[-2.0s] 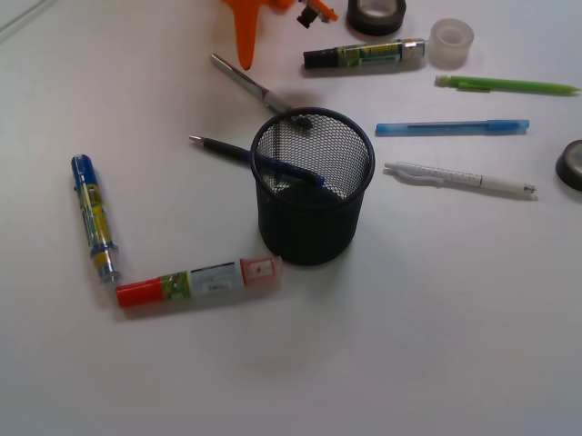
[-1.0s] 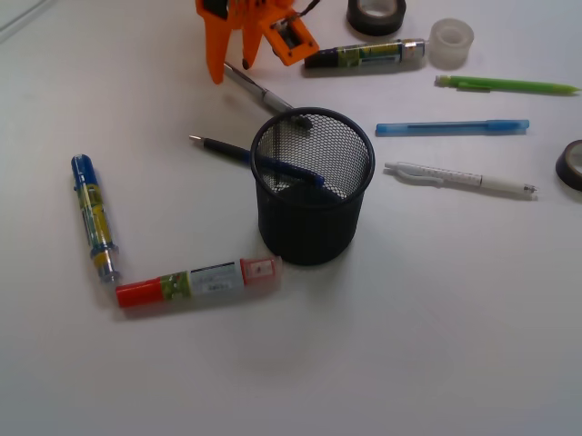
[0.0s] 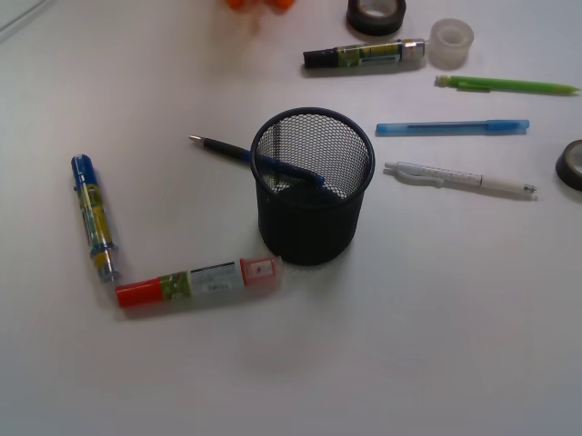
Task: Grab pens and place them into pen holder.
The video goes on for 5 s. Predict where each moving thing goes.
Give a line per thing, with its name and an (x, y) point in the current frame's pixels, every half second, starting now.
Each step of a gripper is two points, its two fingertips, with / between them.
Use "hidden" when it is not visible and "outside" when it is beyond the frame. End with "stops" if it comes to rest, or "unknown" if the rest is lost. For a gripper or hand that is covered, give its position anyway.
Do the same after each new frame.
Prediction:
silver pen: hidden hidden hidden (328, 93) (319, 175) (315, 184) stops
light blue pen: (453, 128) (453, 128) (453, 128) (453, 128) (453, 128) (453, 128) (453, 128) (453, 128) (456, 134) (494, 105) (472, 56)
orange gripper: outside outside outside (298, 116)/(335, 117) (297, 85)/(344, 96) (321, 35)/(336, 35) (374, 60)/(373, 49) (423, 123)/(416, 101) (442, 143)/(437, 129) (483, 112)/(480, 102) (451, 69)/(464, 68)

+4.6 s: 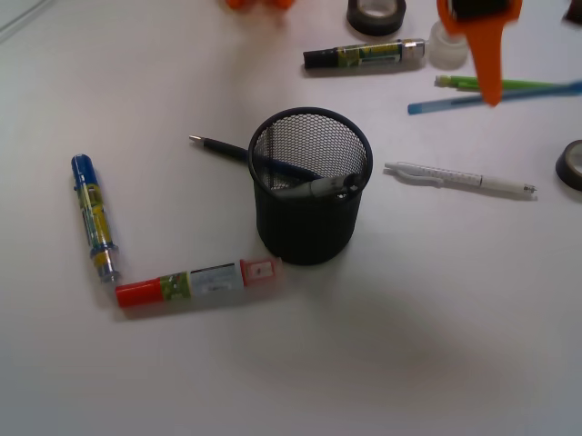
light blue pen: (503, 97) (464, 46) (385, 65) (377, 122) (418, 226) (426, 247) stops
dark blue pen: (257, 160) (257, 160) (257, 160) (257, 160) (257, 160) (257, 160) (257, 160) (257, 160) (261, 154) (267, 107) (325, 44)
orange gripper: (493, 104)/(490, 94) (440, 60)/(457, 62) (357, 80)/(382, 82) (312, 112)/(366, 117) (328, 115)/(370, 114) (274, 83)/(312, 75) (232, 108)/(264, 90) (197, 151)/(223, 122) (223, 148)/(236, 133) (241, 101)/(252, 96) (302, 54)/(319, 53)

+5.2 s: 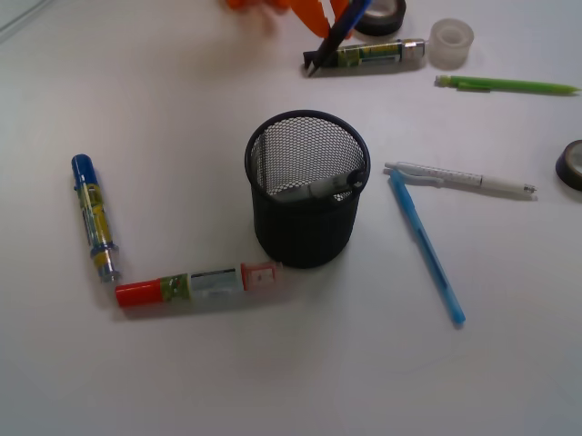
silver pen: (315, 190) (315, 190) (314, 190) (314, 193) (314, 193) (314, 193) (314, 193) (314, 193) (314, 193) (316, 195) (325, 196)
dark blue pen: (348, 19) (332, 51) (308, 138) (311, 169) stops
white pen: (460, 178) (460, 178) (460, 178) (460, 178) (460, 178) (460, 178) (465, 116) (472, 38) (413, 26) (343, 65) (302, 203)
orange gripper: (326, 35)/(346, 36) (310, 80)/(340, 80) (300, 92)/(351, 94) (390, 59)/(417, 73) (410, 121)/(421, 114) (429, 183)/(425, 155) (443, 128)/(444, 105) (455, 45)/(467, 33) (394, 52)/(412, 46) (316, 80)/(352, 79) (277, 85)/(361, 92)

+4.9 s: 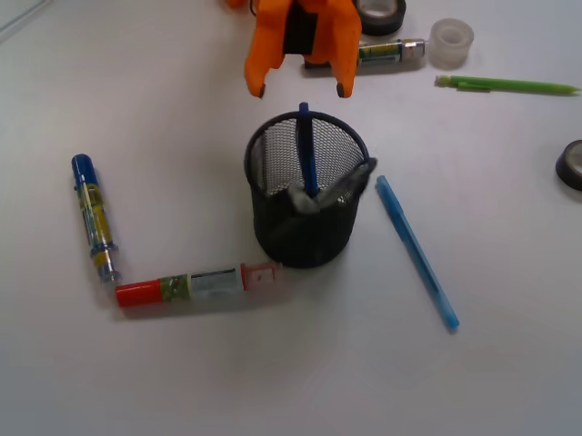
silver pen: (326, 200) (323, 188) stops
green mechanical pencil: (507, 85) (507, 85) (507, 85) (507, 85) (504, 85) (530, 50) (487, 33) (383, 43) (317, 122) (298, 181) (298, 183)
orange gripper: (258, 96)/(344, 96) (365, 63)/(421, 71) (492, 63)/(485, 42) (501, 88)/(488, 58) (487, 99)/(481, 77) (523, 55)/(521, 46) (479, 44)/(486, 38) (364, 65)/(384, 64) (310, 103)/(352, 109) (327, 142)/(377, 145) (369, 172)/(411, 161)

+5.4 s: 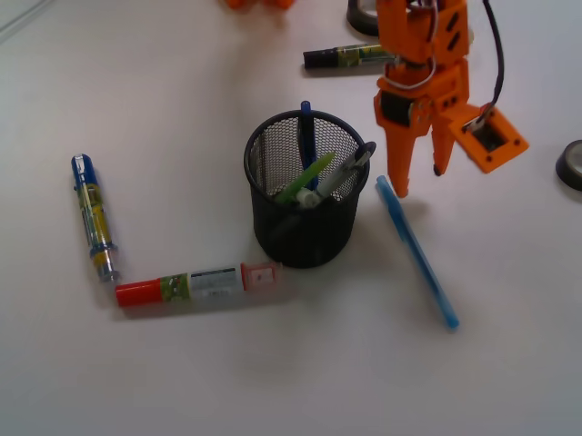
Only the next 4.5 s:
light blue pen: (417, 252) (418, 243) (418, 234) (466, 158) (434, 88) (377, 48) (303, 146) (285, 180) (282, 190) (280, 196)
orange gripper: (402, 196)/(439, 173) (399, 206)/(425, 189) (396, 215)/(411, 205) (427, 151)/(440, 143) (390, 104)/(405, 101) (352, 70)/(371, 73) (290, 85)/(344, 91) (273, 76)/(315, 79) (268, 58)/(285, 57) (265, 47)/(266, 44)

